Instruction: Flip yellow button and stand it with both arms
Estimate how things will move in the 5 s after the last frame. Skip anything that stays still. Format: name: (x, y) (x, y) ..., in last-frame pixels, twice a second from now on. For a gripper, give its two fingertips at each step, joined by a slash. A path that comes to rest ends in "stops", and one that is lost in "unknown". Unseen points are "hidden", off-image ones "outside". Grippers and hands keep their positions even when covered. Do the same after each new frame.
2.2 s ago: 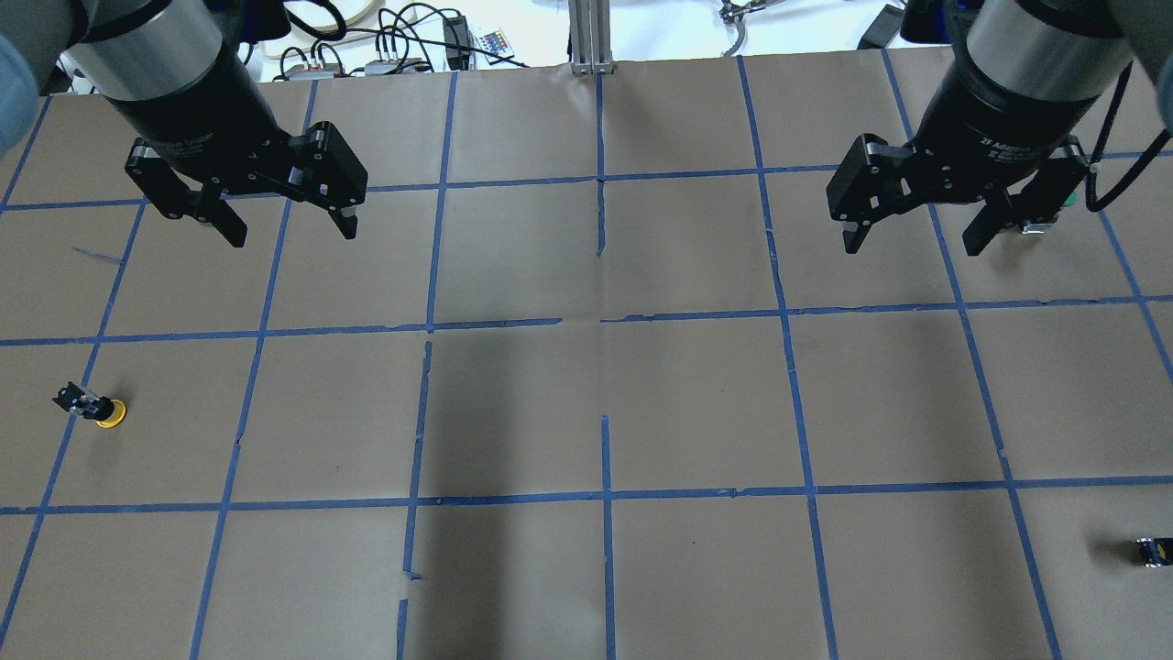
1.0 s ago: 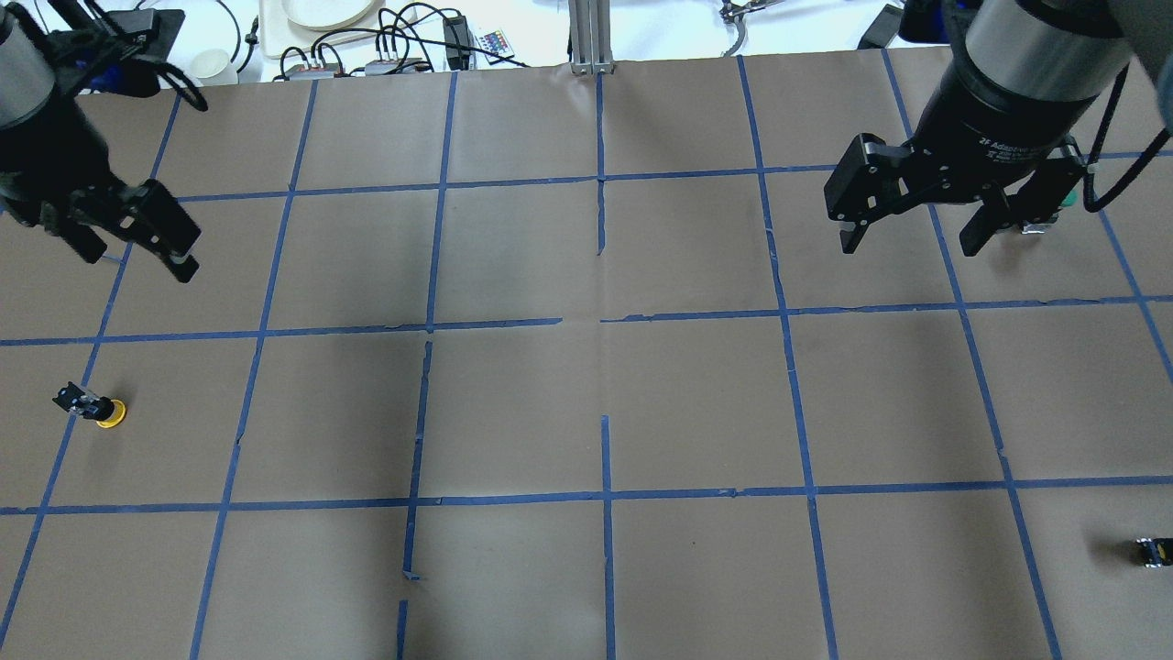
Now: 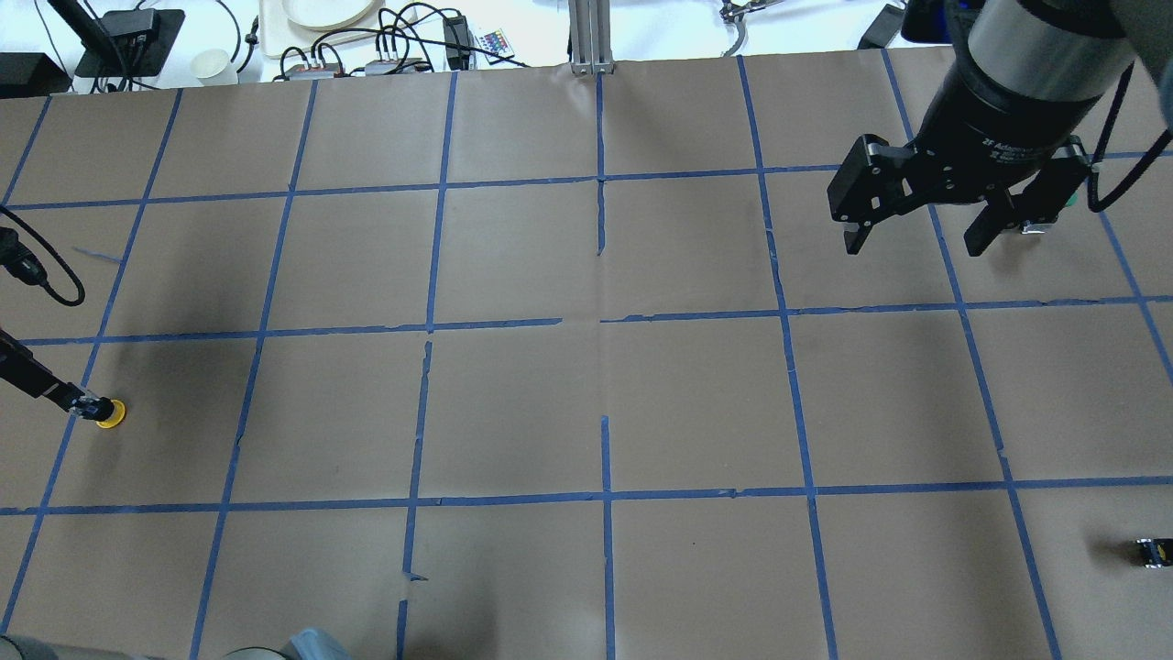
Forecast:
yellow push button: (92, 405) (92, 405) (92, 405) (92, 405) (92, 400) (102, 377) (176, 316) (309, 254) (462, 175) (588, 100) (626, 67)
robot's left gripper: (17, 354)/(60, 391) (41, 367)/(75, 406) (54, 383)/(88, 419) (60, 386)/(99, 420) (65, 397)/(94, 421) (69, 377)/(89, 392) (145, 305)/(162, 320) (299, 264)/(305, 269) (477, 188)/(481, 176) (584, 124)/(590, 101) (622, 89)/(631, 53)
robot's right gripper: (854, 244)/(964, 247) (854, 244)/(965, 247) (853, 245)/(964, 247) (852, 245)/(962, 248) (854, 246)/(964, 247) (853, 249)/(961, 244) (856, 242)/(963, 242) (839, 232)/(938, 272) (779, 172)/(847, 257) (752, 118)/(792, 221) (729, 62)/(750, 170)

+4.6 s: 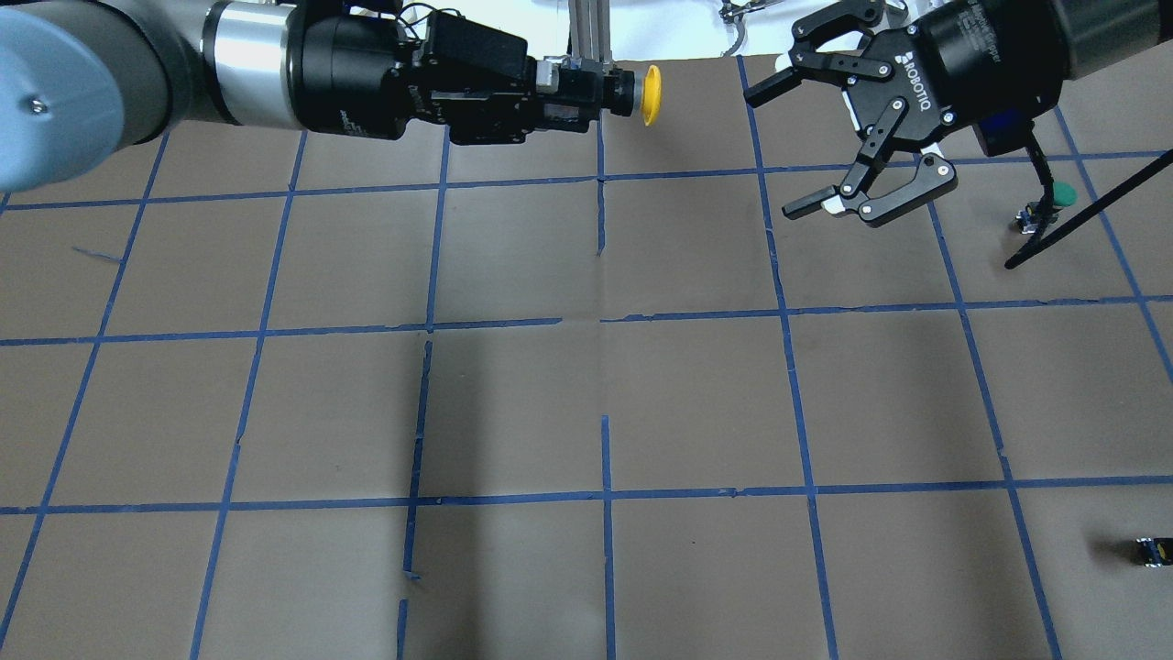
yellow push button: (601, 90) (630, 63) (659, 37) (669, 27) (673, 23) (680, 13) (682, 5) (685, 0) (692, 0) (746, 8) (827, 100)
robot's left gripper: (594, 117)/(601, 92) (625, 81)/(634, 43) (654, 64)/(663, 18) (662, 54)/(671, 5) (667, 52)/(677, 1) (673, 42)/outside (675, 37)/outside (668, 45)/outside (649, 62)/outside (583, 122)/(617, 27) (460, 203)/(525, 165)
robot's right gripper: (747, 108)/(783, 213) (728, 53)/(746, 162) (725, 1)/(731, 110) outside/(725, 83) outside/(714, 80) outside/(707, 62) outside/(696, 25) outside/(695, 8) outside/(712, 4) outside/(795, 1) (833, 58)/(841, 105)

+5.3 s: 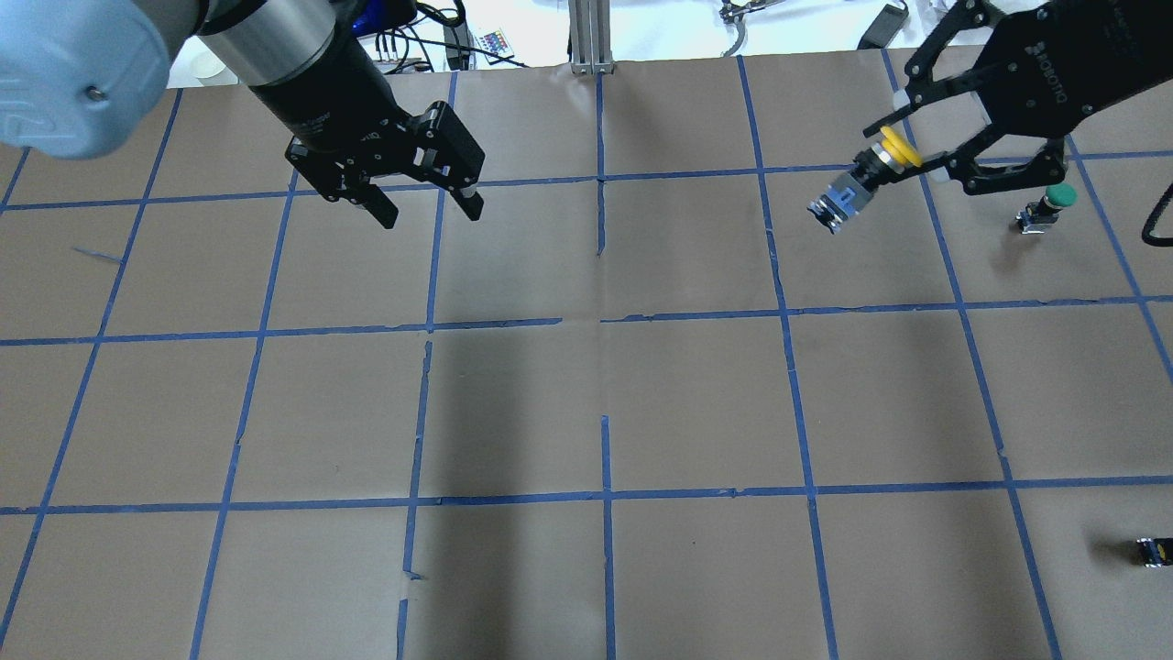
yellow push button: (863, 180) (969, 261) (1023, 283) (1073, 310) (1091, 323) (1096, 339) (1100, 347) (1102, 353) (1098, 354) stops
robot's left gripper: (398, 221)/(476, 212) (289, 227)/(377, 245) (285, 237)/(373, 249) (308, 256)/(395, 263) (330, 283)/(417, 287) (337, 260)/(426, 261) (292, 229)/(381, 227) (262, 229)/(353, 229) (257, 225)/(347, 229) (256, 223)/(347, 227) (249, 215)/(342, 220)
robot's right gripper: (865, 130)/(885, 171) (942, 223)/(976, 238) (994, 263)/(1023, 254) (1042, 296)/(1060, 277) (1084, 329)/(1088, 305) (1092, 343)/(1088, 319) (1105, 356)/(1098, 332) (1101, 361)/(1092, 337) (1095, 364)/(1086, 341) (1103, 374)/(1084, 325) (1112, 362)/(1100, 306)

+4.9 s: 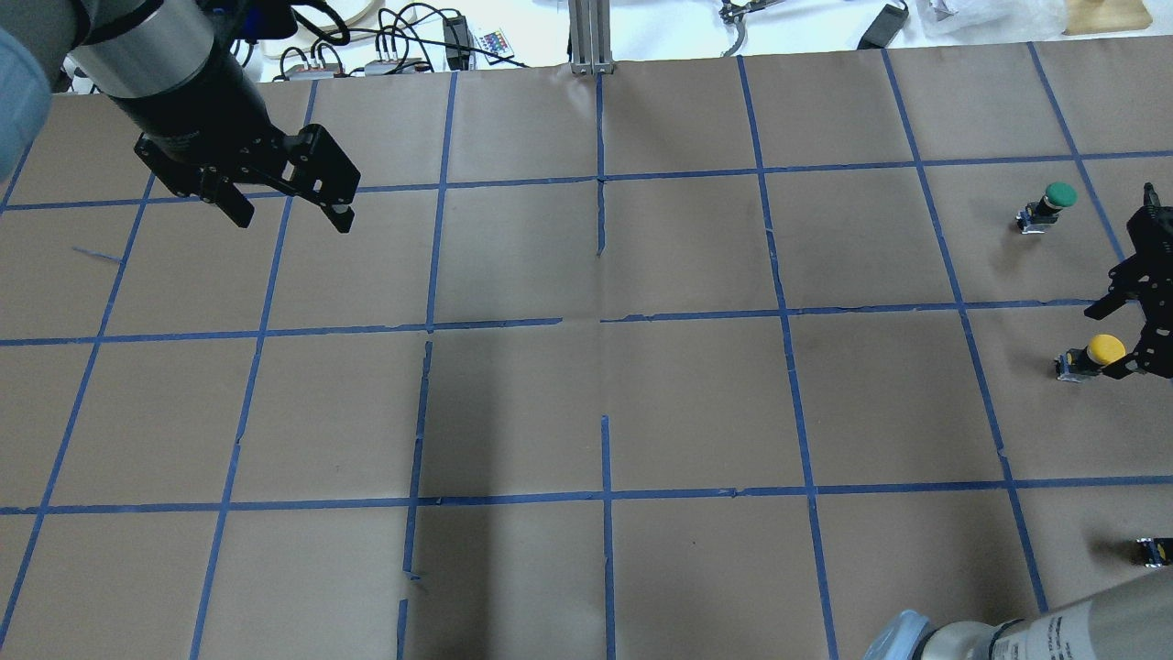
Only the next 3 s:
robot's left gripper: (253, 220)/(345, 224) (243, 206)/(336, 212) (242, 204)/(335, 209) (241, 201)/(335, 207) (239, 193)/(333, 199) (239, 190)/(334, 196) (235, 181)/(331, 187)
robot's right gripper: (1107, 369)/(1091, 315) (1121, 329)/(1124, 270) (1036, 299)/(1087, 254) (924, 287)/(1022, 283) (844, 278)/(951, 298) stops

